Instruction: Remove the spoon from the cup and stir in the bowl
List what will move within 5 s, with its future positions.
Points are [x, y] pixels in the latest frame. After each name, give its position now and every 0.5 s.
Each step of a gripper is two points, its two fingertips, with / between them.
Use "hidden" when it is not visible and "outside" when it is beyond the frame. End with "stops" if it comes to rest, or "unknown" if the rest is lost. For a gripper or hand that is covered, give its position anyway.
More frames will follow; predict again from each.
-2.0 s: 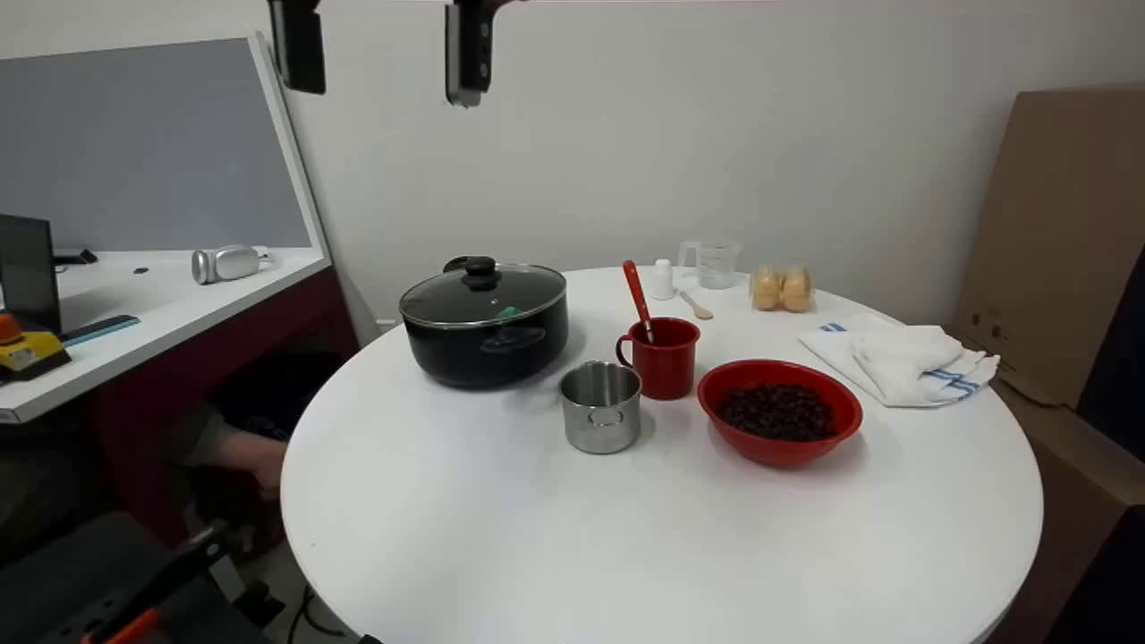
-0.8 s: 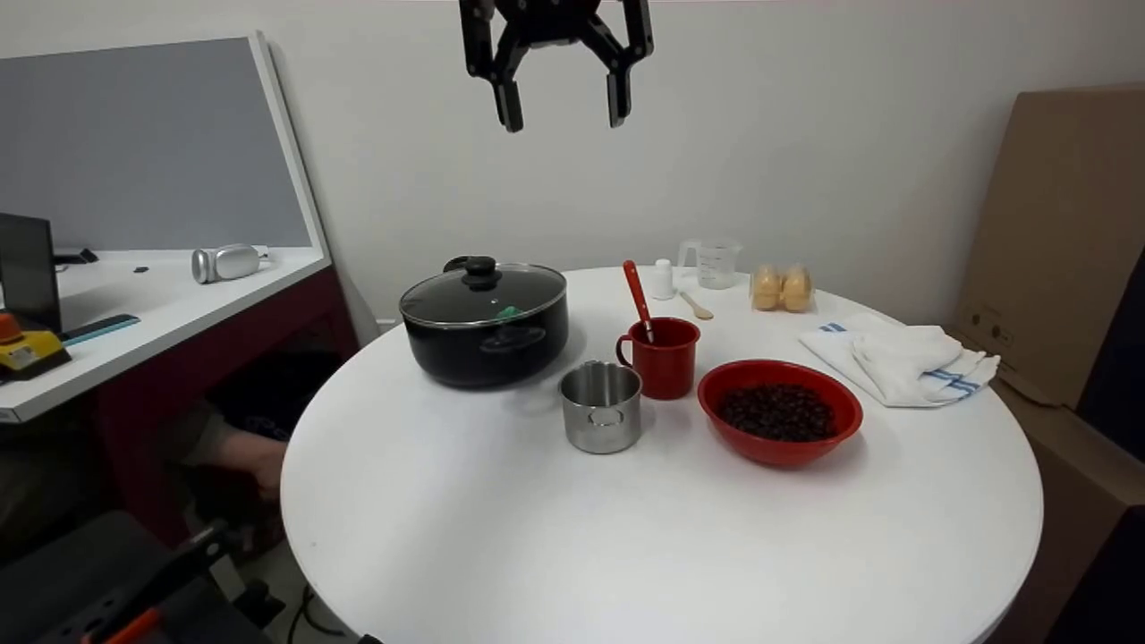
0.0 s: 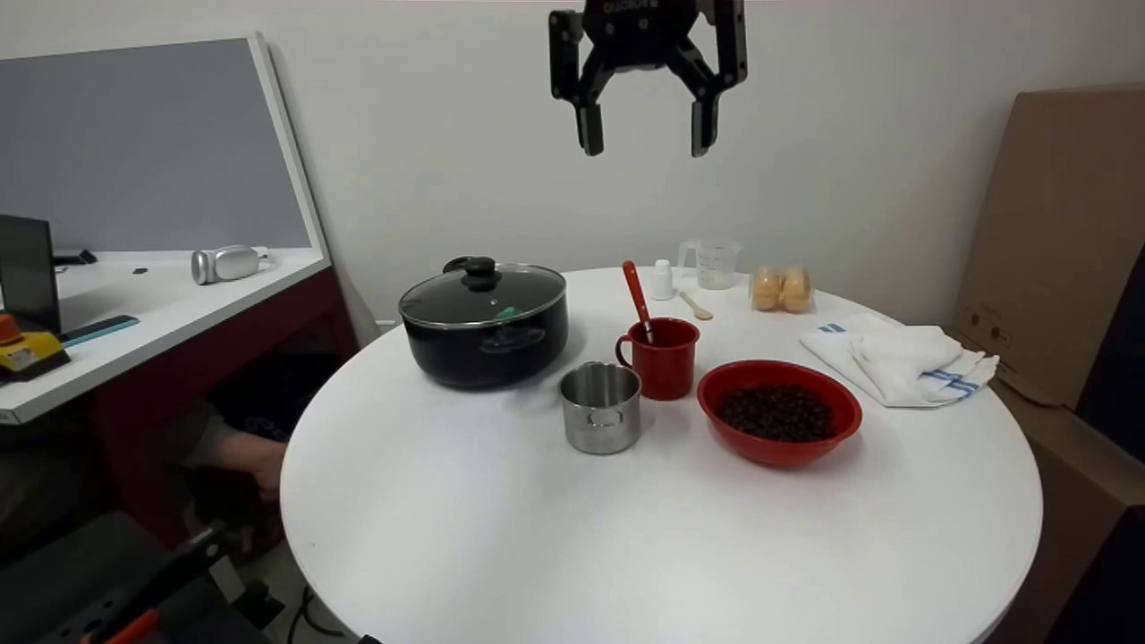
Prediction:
red-handled metal spoon: [646, 326] [646, 326] [646, 326] [646, 326] [646, 326] [646, 326] [646, 326] [646, 326] [646, 326] [632, 323] [628, 311]
red mug: [662, 358] [662, 358] [662, 358] [662, 358] [662, 358] [662, 358] [662, 358] [662, 358] [662, 358] [632, 363] [619, 365]
gripper: [704, 153]/[605, 154] [715, 182]/[630, 179] [653, 231]/[582, 223] [649, 235]/[577, 231] [666, 242]/[597, 244] [671, 253]/[606, 256] [670, 265]/[607, 268] [671, 271]/[608, 274] [657, 278]/[615, 281] [637, 273]/[627, 274] [636, 259]/[626, 260]

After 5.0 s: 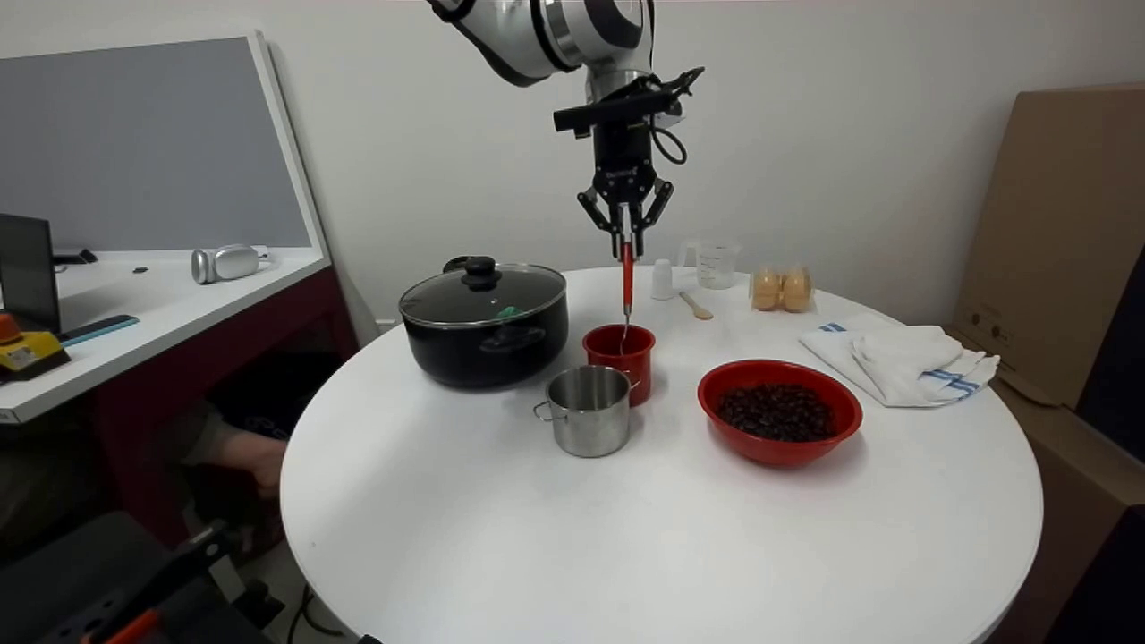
red-handled metal spoon: [628, 311] [627, 252] [610, 159] [674, 205] [739, 250] [759, 278] [769, 311] [798, 334] [801, 343] [770, 345] [739, 347]
gripper: [636, 259]/[626, 260] [633, 197]/[622, 198] [621, 102]/[610, 102] [706, 130]/[693, 130] [764, 186]/[750, 185] [783, 212]/[769, 211] [786, 249]/[772, 248] [818, 268]/[803, 266] [832, 293]/[816, 290] [773, 303]/[759, 301] [751, 288]/[737, 287]

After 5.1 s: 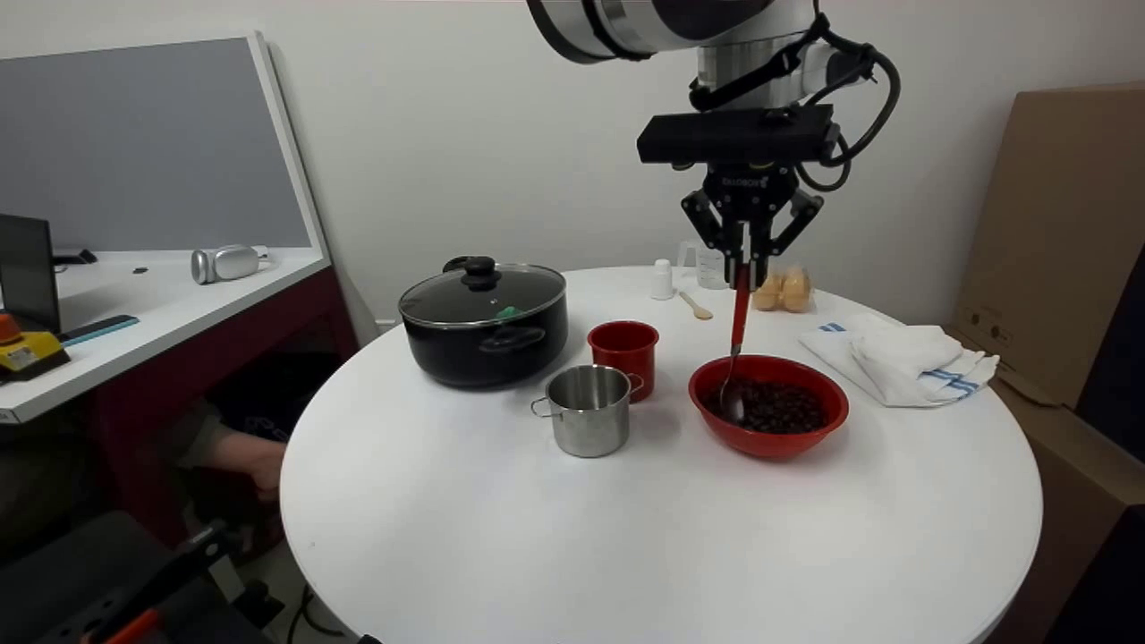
red-handled metal spoon: [735, 347] [767, 346] [787, 358] [777, 346] [745, 330] [718, 321] [714, 329] [713, 337] [685, 324] [678, 320] [690, 309]
red bowl of dark beans: [767, 404] [767, 404] [767, 404] [761, 400] [743, 390] [726, 382] [725, 385] [724, 384] [718, 382] [705, 379] [705, 379]
gripper: [753, 287]/[740, 285] [784, 282]/[770, 281] [806, 295]/[791, 293] [804, 284]/[789, 282] [761, 269]/[749, 269] [728, 264]/[716, 263] [731, 275]/[718, 273] [733, 280]/[720, 279] [696, 266]/[684, 265] [689, 264]/[677, 263] [718, 265]/[705, 263]

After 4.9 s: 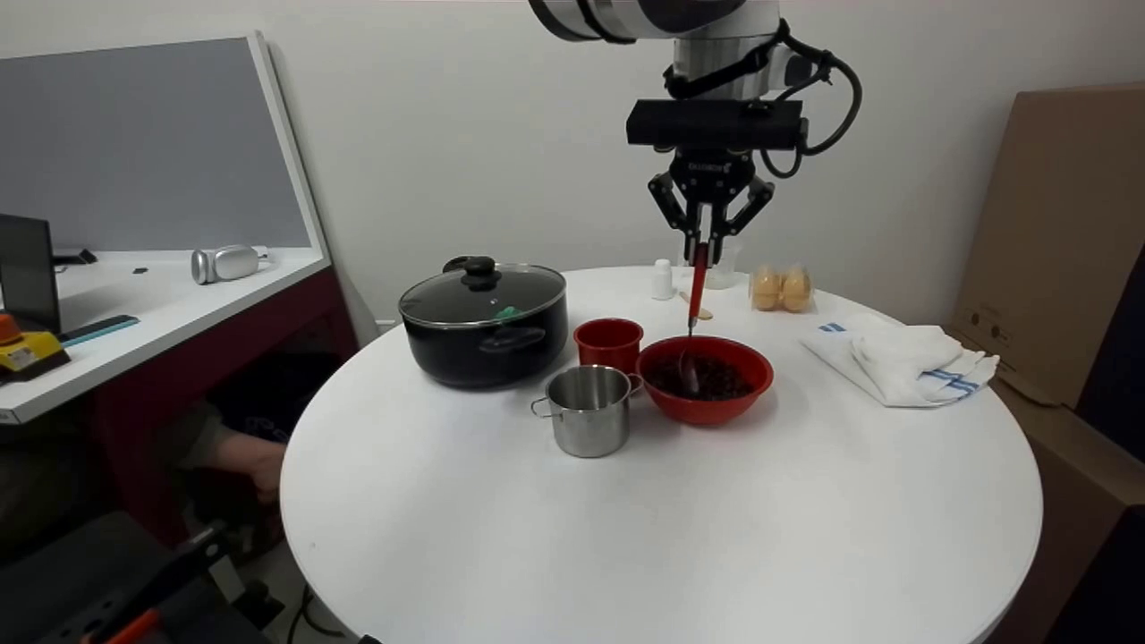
red-handled metal spoon: [694, 320] [677, 278] [668, 257] [669, 270] [667, 279] [663, 282] [680, 277] [684, 291] [685, 303] [680, 307] [694, 317]
gripper: [710, 265]/[698, 263] [707, 233]/[694, 231] [686, 201]/[675, 198] [706, 219]/[694, 214] [695, 233]/[683, 227] [699, 236]/[688, 230] [720, 229]/[708, 223] [721, 244]/[709, 238] [721, 260]/[709, 254] [713, 263]/[702, 258] [726, 269]/[715, 264]

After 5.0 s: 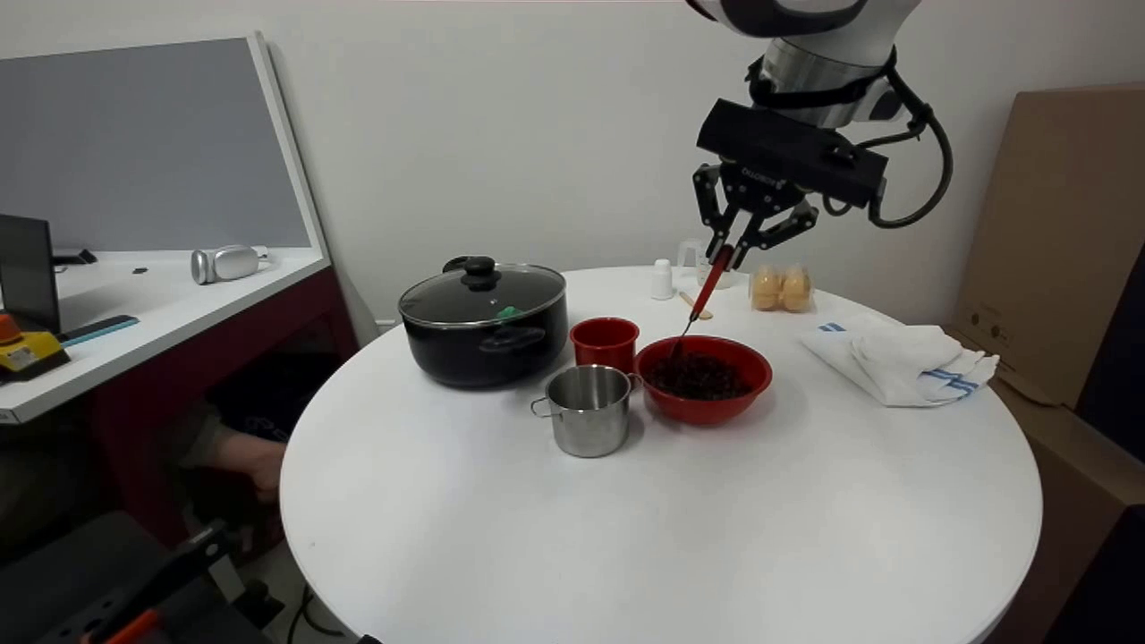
red-handled metal spoon: [694, 317] [724, 322] [744, 315] [709, 325] [683, 317] [680, 311] [701, 315] [736, 316] [771, 317] [772, 319] [759, 322]
gripper: [726, 269]/[715, 264] [756, 274]/[743, 270] [775, 269]/[762, 265] [740, 280]/[728, 275] [707, 268]/[696, 264] [704, 261]/[692, 257] [730, 265]/[718, 261] [775, 272]/[762, 268] [801, 268]/[787, 265] [804, 269]/[791, 266] [786, 272]/[773, 269]

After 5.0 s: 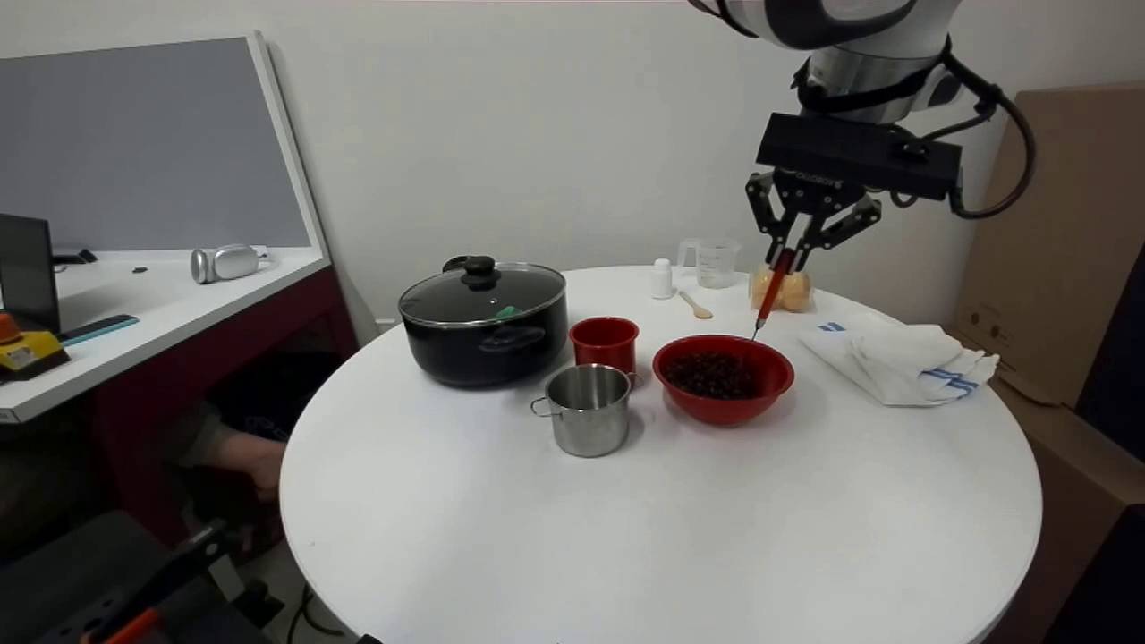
red-handled metal spoon: [759, 322] [745, 318] [731, 313] [718, 309] [703, 306] [675, 304] [709, 312] [725, 319] [700, 318] [667, 309] [672, 305]
red bowl of dark beans: [723, 377] [718, 374] [713, 370] [709, 367] [709, 367] [693, 360] [692, 360] [695, 361] [695, 360] [685, 359] [678, 358]
gripper: [786, 272]/[773, 269] [750, 258]/[739, 255] [726, 255]/[715, 253] [741, 259]/[730, 257] [726, 256]/[715, 253] [694, 256]/[683, 253] [722, 259]/[710, 257] [759, 270]/[747, 267] [728, 270]/[716, 267] [682, 259]/[671, 257] [690, 256]/[679, 253]

